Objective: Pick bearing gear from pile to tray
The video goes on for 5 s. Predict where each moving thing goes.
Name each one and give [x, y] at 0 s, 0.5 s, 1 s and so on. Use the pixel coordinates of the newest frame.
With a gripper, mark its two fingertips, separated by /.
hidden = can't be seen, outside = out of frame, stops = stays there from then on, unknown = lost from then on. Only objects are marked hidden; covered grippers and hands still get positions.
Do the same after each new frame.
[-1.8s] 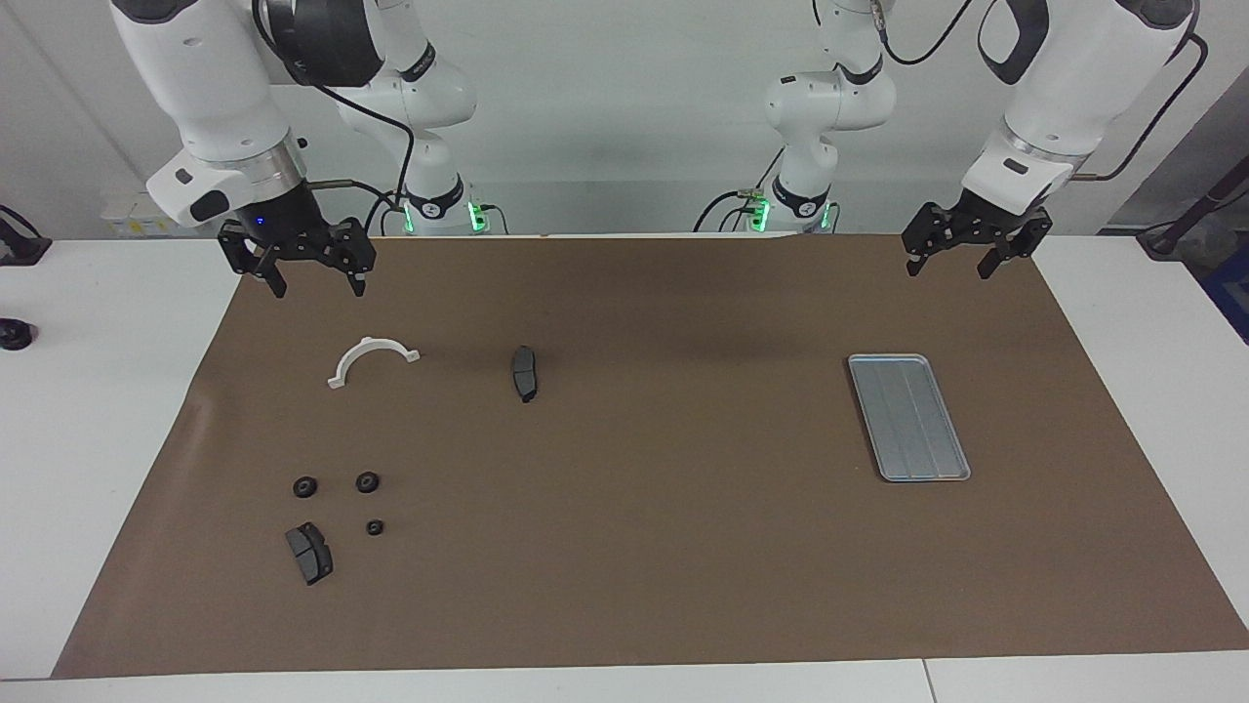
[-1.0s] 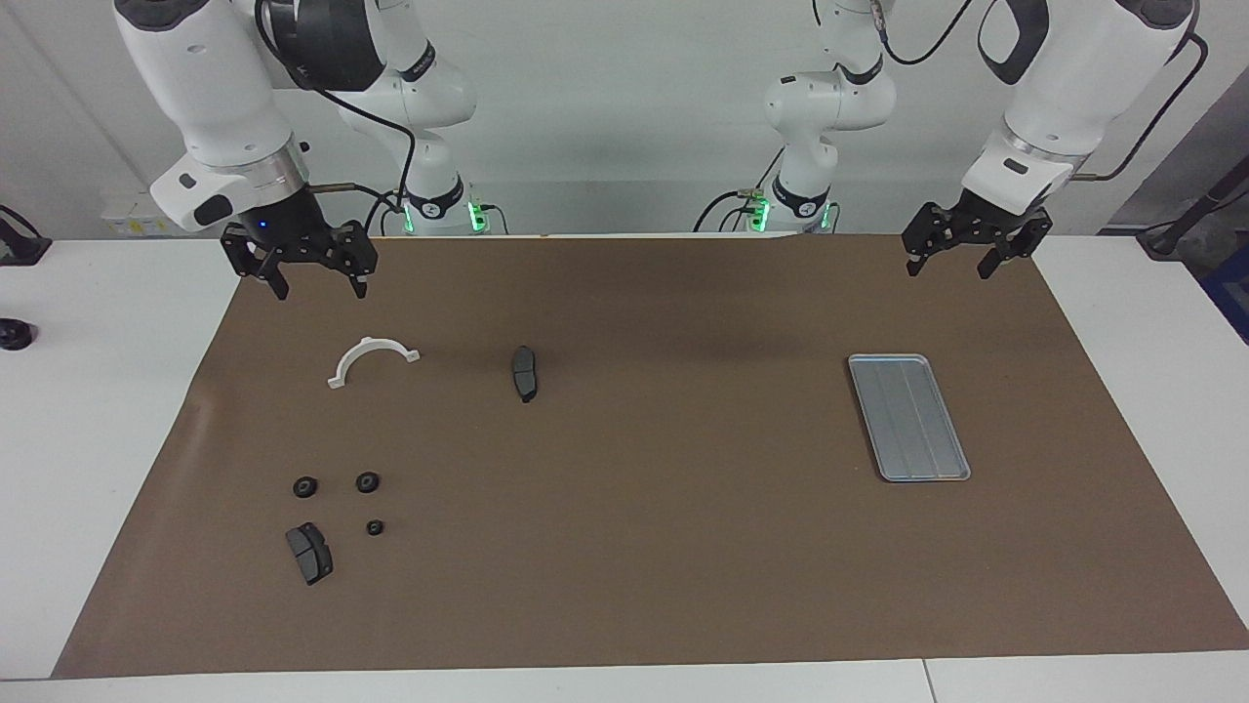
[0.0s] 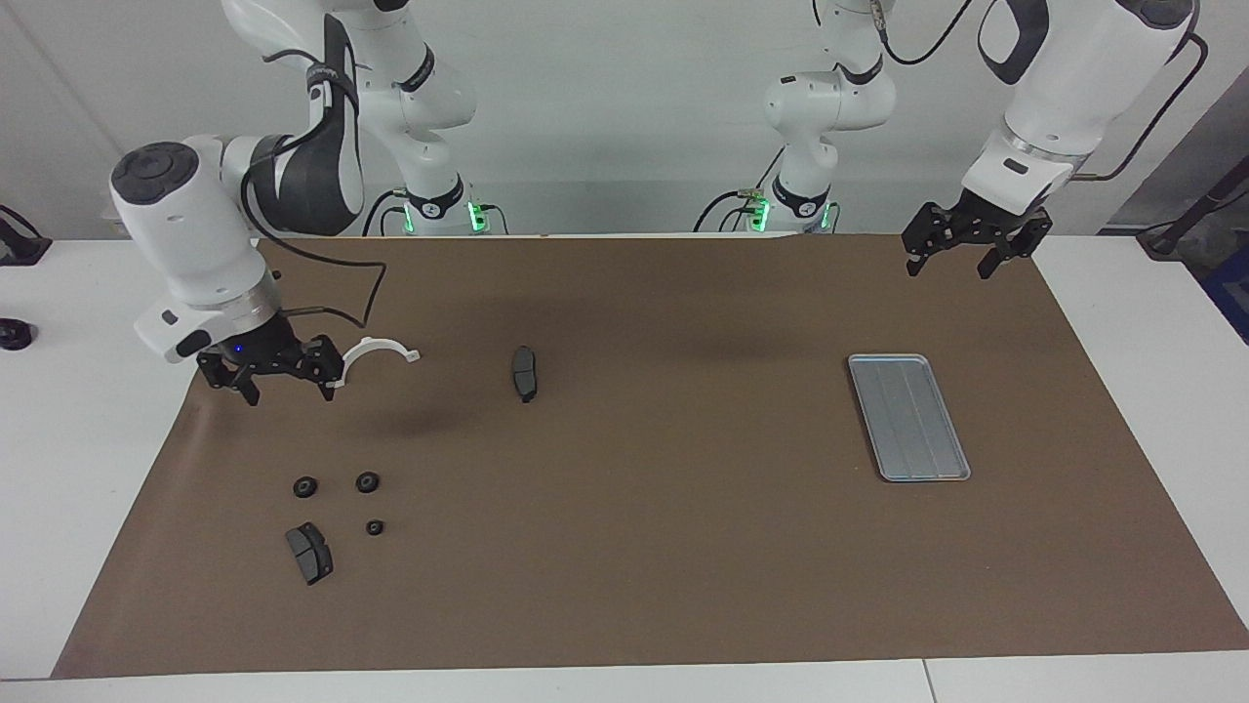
black bearing gear: [304, 486] [304, 486] [304, 486] [304, 486] [304, 486] [304, 486] [303, 487] [322, 491] [444, 474] [601, 441] [683, 423]
robot's right gripper: [257, 398]/[327, 394] [244, 451]/[310, 449] [259, 475]/[320, 474] [270, 471]/[326, 471] [275, 476]/[325, 479] [279, 478]/[323, 482] [294, 482]/[316, 484] [300, 484]/[320, 486] [421, 479]/[443, 476] [605, 432]/[624, 425] [687, 419]/[707, 410]

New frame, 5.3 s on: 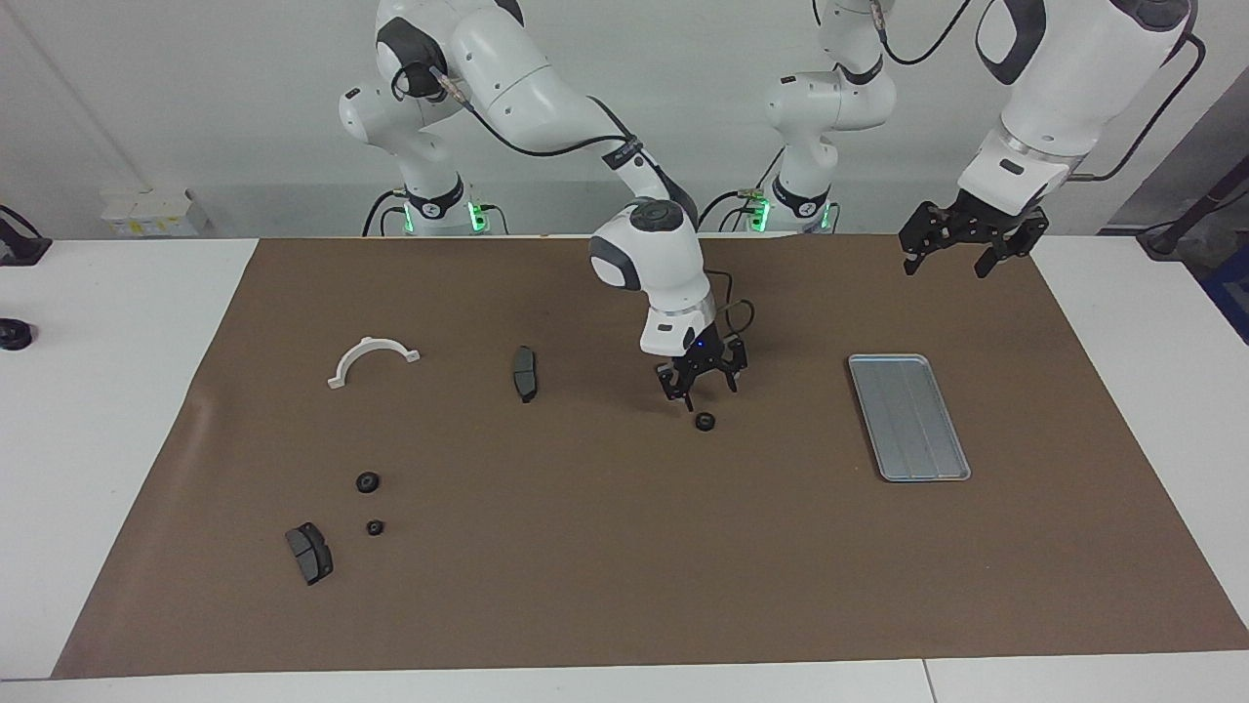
black bearing gear: [705, 420] [705, 420] [705, 420] [705, 420] [704, 420] [701, 422] [738, 414] [871, 383] [905, 383] [880, 389] [880, 389]
black bearing gear: [367, 480] [367, 480] [367, 480] [367, 480] [367, 480] [365, 482] [392, 481] [528, 461] [652, 425] [709, 411] [710, 414]
robot's left gripper: [917, 267]/[983, 269] [894, 305]/[952, 295] [756, 387]/[801, 363] [687, 428]/[720, 405] [691, 433]/[714, 417] [694, 432]/[713, 419] [719, 428]/[733, 418] [880, 386]/[896, 377] [899, 391]/[915, 384] [879, 386]/[918, 372] [806, 388]/[849, 367]
robot's right gripper: [694, 409]/[732, 393] [562, 486]/[618, 468] [388, 521]/[449, 509] [332, 502]/[387, 496] [342, 487]/[383, 483] [353, 483]/[377, 481] [366, 485]/[389, 482] [517, 474]/[539, 466] [681, 414]/[700, 405] [694, 414]/[727, 399] [564, 469]/[610, 459]

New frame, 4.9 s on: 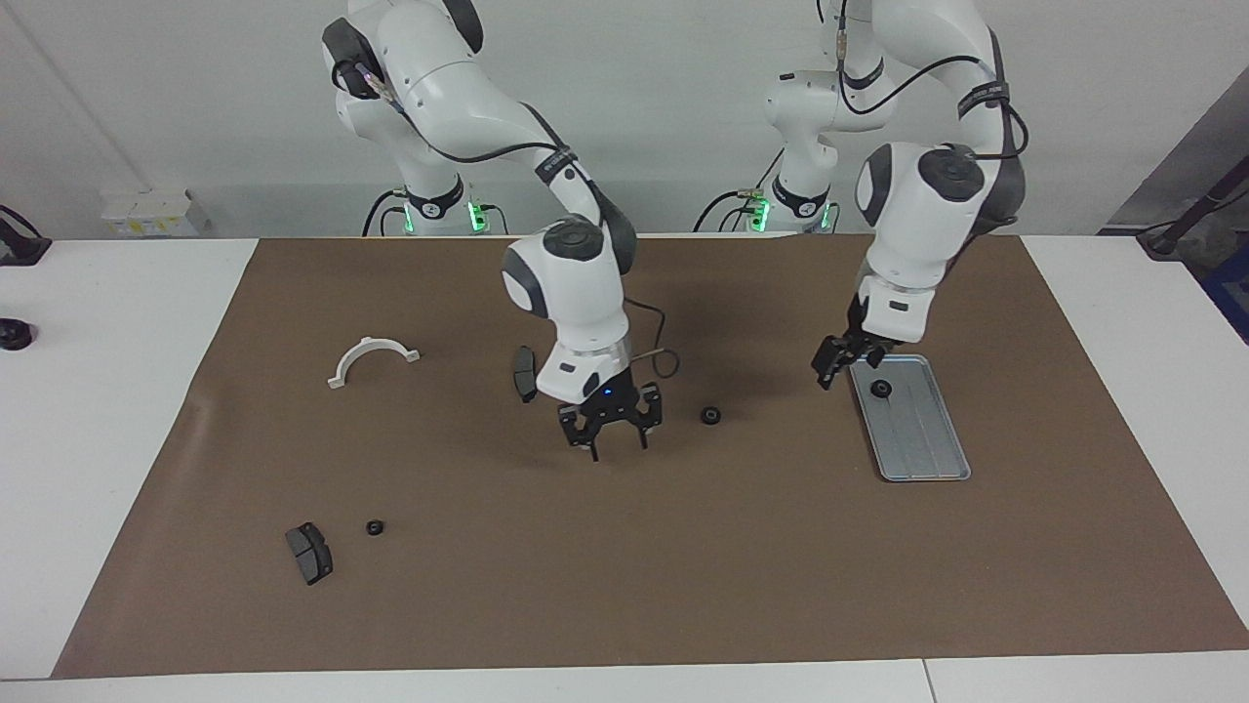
black bearing gear: [710, 414] [710, 414] [708, 416] [703, 419] [711, 419] [798, 400] [908, 387] stops
small black bearing gear: [375, 527] [375, 527] [375, 527] [375, 527] [375, 527] [377, 527] [476, 507] [615, 461] [703, 427] [733, 422] [736, 424]
robot's left gripper: [830, 386]/[874, 365] [720, 431]/[760, 404] [697, 438]/[729, 416] [700, 434]/[728, 415] [706, 430]/[721, 420] [793, 410]/[807, 398] [949, 391]/[964, 383] [911, 391]/[927, 384] [908, 382]/[953, 367] [828, 389]/[873, 369] [744, 426]/[784, 402]
robot's right gripper: [594, 459]/[639, 448] [387, 517]/[433, 510] [344, 526]/[384, 521] [354, 533]/[390, 529] [360, 533]/[388, 529] [367, 532]/[383, 530] [450, 523]/[466, 519] [618, 463]/[633, 457] [711, 433]/[725, 427] [706, 430]/[749, 413] [569, 420]/[624, 409]

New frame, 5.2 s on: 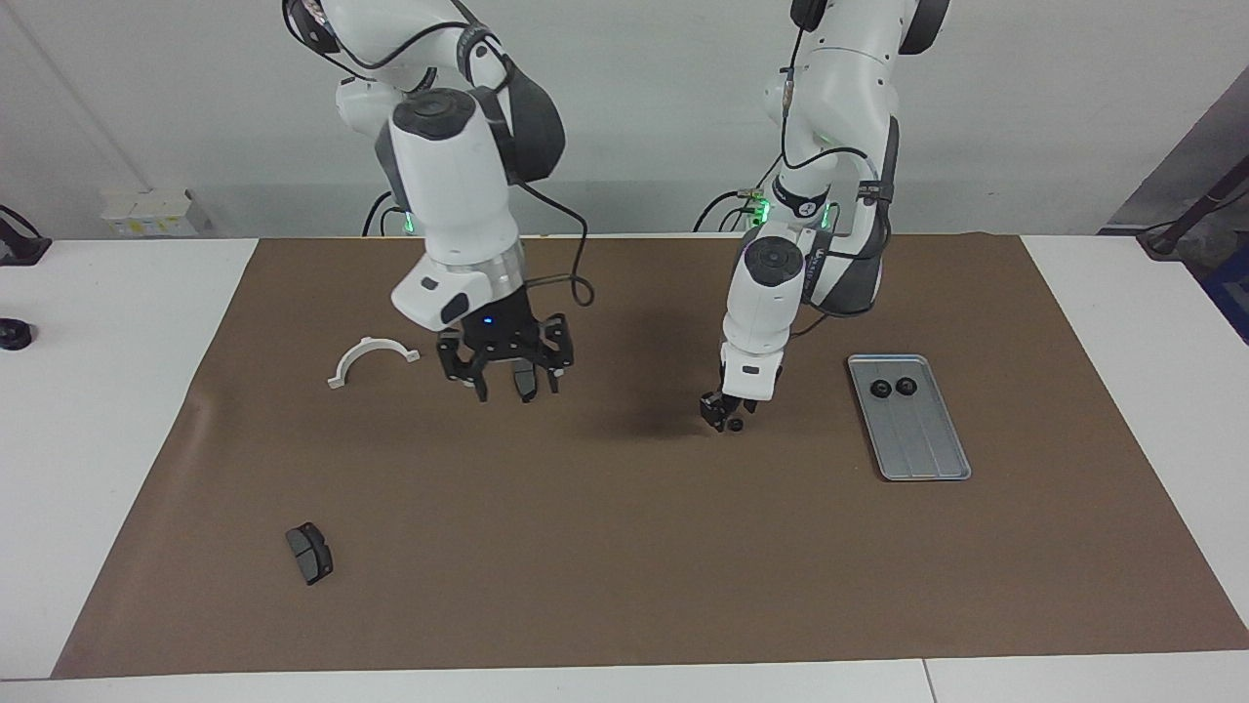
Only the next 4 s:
small black bearing gear: [736, 424] [736, 424] [734, 424] [812, 419] [909, 413] [904, 419] stops
robot's left gripper: [721, 431]/[752, 411] [725, 432]/[746, 419] [731, 430]/[741, 424] [767, 429]/[777, 423] [919, 414]/[928, 408] [896, 425]/[908, 418] [895, 381]/[949, 370] [899, 323]/[963, 322] [923, 256]/[990, 257]
robot's right gripper: [490, 396]/[553, 389] [373, 318]/[445, 322] [339, 321]/[409, 326] [322, 321]/[392, 328] [296, 325]/[368, 328] [276, 306]/[346, 305] [277, 261]/[349, 258] [297, 286]/[367, 283] [294, 284]/[364, 282]

